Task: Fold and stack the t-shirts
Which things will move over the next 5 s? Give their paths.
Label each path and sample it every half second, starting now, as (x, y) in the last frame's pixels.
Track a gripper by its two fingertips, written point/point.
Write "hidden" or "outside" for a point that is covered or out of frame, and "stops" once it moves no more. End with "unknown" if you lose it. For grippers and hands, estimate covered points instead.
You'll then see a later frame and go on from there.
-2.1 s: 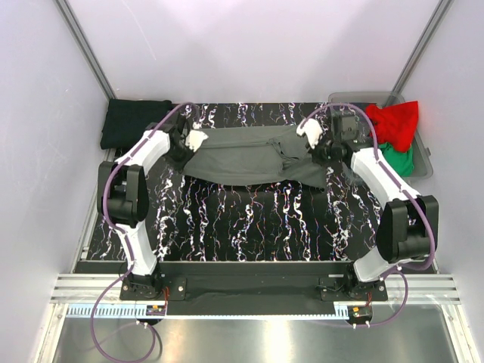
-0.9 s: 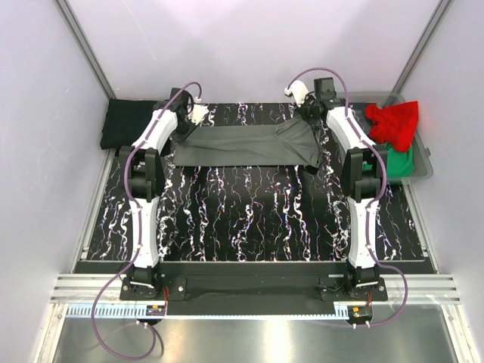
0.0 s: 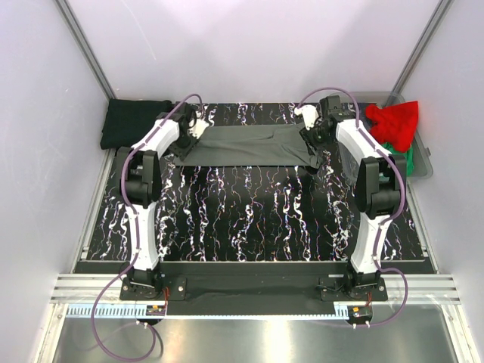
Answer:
grey t-shirt: (248, 146) (248, 146) (248, 146) (248, 146) (248, 147) (248, 147) (248, 147) (248, 147) (248, 147) (249, 153) (247, 163)
robot's left gripper: (179, 157)/(183, 160) (177, 159)/(181, 162) (177, 159)/(181, 162) (177, 160)/(181, 163) (174, 157)/(177, 160) (172, 156)/(176, 159) (167, 149)/(174, 154) (177, 156)/(182, 163) (180, 160)/(184, 167) (185, 178)/(185, 178) (197, 204)/(197, 204)
robot's right gripper: (311, 153)/(316, 149) (312, 165)/(317, 161) (313, 164)/(316, 162) (316, 161)/(316, 161) (322, 161)/(322, 161) (323, 160)/(325, 158) (322, 153)/(325, 150) (315, 154)/(318, 152) (313, 154)/(317, 152) (308, 154)/(311, 152) (297, 156)/(299, 155)

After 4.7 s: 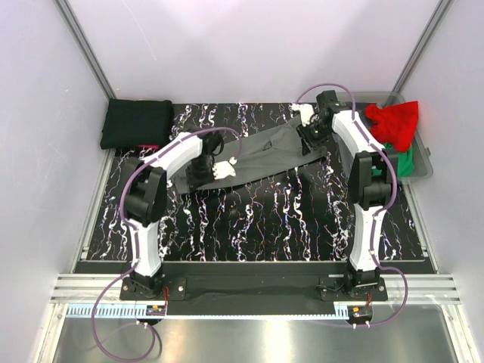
grey t-shirt: (250, 158) (245, 168) (240, 172) (240, 173) (241, 174) (246, 175) (255, 175) stops
robot's left gripper: (191, 191)/(191, 191) (208, 212)/(208, 212) (235, 214)/(235, 215) (249, 197)/(250, 201) (226, 217)/(227, 220) (240, 227)/(241, 229) (262, 226)/(263, 230) (273, 217)/(275, 222) (222, 182)/(234, 185) (214, 230)/(227, 226) (222, 233)/(234, 229)
robot's right gripper: (304, 155)/(307, 153) (292, 153)/(295, 151) (280, 139)/(284, 136) (280, 138)/(285, 133) (281, 139)/(287, 136) (279, 144)/(285, 141) (274, 140)/(280, 137) (269, 141)/(277, 136) (284, 175)/(294, 175) (284, 227)/(294, 232) (273, 236)/(283, 239)

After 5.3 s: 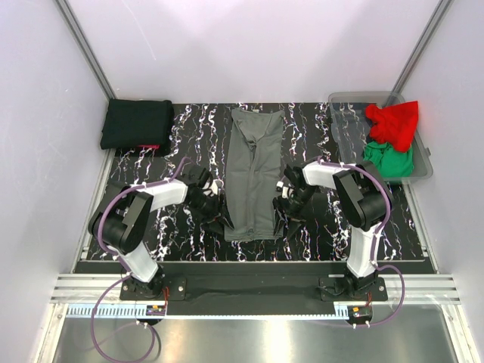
grey t-shirt: (255, 175) (255, 175) (257, 163) (257, 154) (256, 151) (253, 148) (253, 148) (253, 148) (253, 148) (253, 148) (258, 151)
robot's left gripper: (223, 233)/(233, 228) (228, 233)/(231, 232) (233, 203)/(233, 203) (234, 177)/(234, 177) (229, 164)/(229, 164) (228, 153)/(228, 153) (215, 150)/(231, 149) (215, 184)/(230, 182) (219, 184)/(233, 181) (227, 184)/(230, 184) (231, 171)/(231, 171)
robot's right gripper: (276, 235)/(286, 238) (277, 233)/(278, 234) (282, 217)/(282, 217) (287, 188)/(287, 188) (280, 169)/(280, 169) (277, 153)/(277, 153) (278, 156)/(283, 154) (277, 183)/(285, 184) (275, 187)/(283, 189) (276, 187)/(278, 187) (284, 175)/(284, 175)

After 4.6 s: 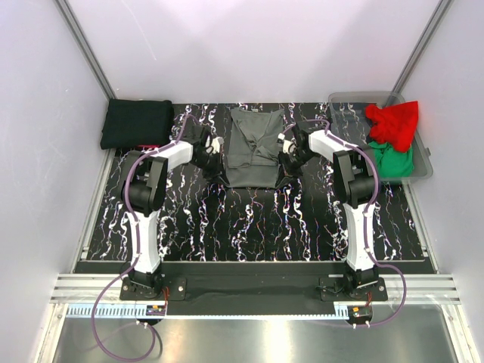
grey t-shirt: (253, 148) (259, 152) (265, 156) (264, 155) (265, 144) (265, 144) (266, 144) (265, 145) (257, 149) (204, 135) (178, 121)
robot's left gripper: (229, 184)/(229, 184) (232, 162)/(232, 162) (239, 159)/(239, 159) (238, 152)/(238, 152) (226, 119)/(238, 120) (226, 140)/(238, 138) (236, 147)/(245, 140) (250, 151)/(255, 146) (247, 155)/(247, 155) (193, 134)/(193, 134) (170, 116)/(170, 116)
robot's right gripper: (277, 187)/(277, 187) (287, 167)/(287, 167) (291, 171)/(291, 171) (290, 162)/(290, 162) (291, 128)/(299, 127) (280, 140)/(286, 139) (280, 153)/(286, 152) (280, 152)/(286, 151) (286, 147)/(293, 145) (306, 137)/(313, 135) (304, 137)/(312, 136)

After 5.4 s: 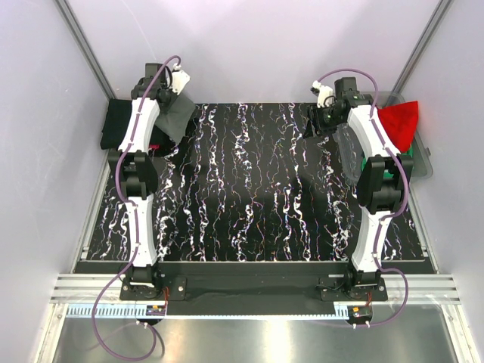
grey t-shirt: (175, 118) (165, 109) (155, 112) (145, 118) (140, 118) (135, 119) stops
robot's left gripper: (162, 107)/(162, 107) (148, 101)/(148, 101) (135, 102)/(135, 102) (126, 115)/(126, 115) (117, 118)/(117, 118) (107, 112)/(123, 121) (137, 108)/(149, 114) (149, 115)/(162, 116) (150, 115)/(159, 115) (144, 119)/(160, 121) (143, 112)/(154, 114)
robot's right gripper: (304, 138)/(311, 136) (304, 138)/(311, 137) (303, 140)/(310, 139) (300, 144)/(307, 143) (291, 148)/(298, 145) (290, 148)/(296, 146) (290, 149)/(297, 146) (295, 154)/(302, 151) (298, 155)/(305, 153) (300, 161)/(307, 158) (299, 160)/(306, 157)

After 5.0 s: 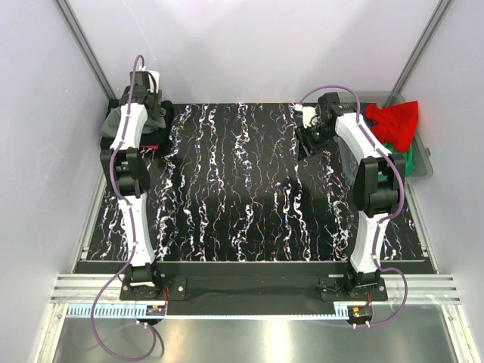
robot's left gripper: (143, 113)/(154, 115) (150, 119)/(150, 119) (146, 97)/(146, 97) (149, 96)/(150, 96) (141, 83)/(164, 83) (133, 116)/(155, 118) (136, 120)/(153, 124) (141, 131)/(153, 134) (148, 133)/(152, 134) (150, 132)/(150, 132) (150, 128)/(150, 128)
robot's right gripper: (299, 160)/(306, 157) (300, 159)/(307, 156) (300, 158)/(307, 155) (297, 159)/(304, 155) (290, 162)/(297, 158) (288, 158)/(294, 154) (287, 158)/(294, 153) stops

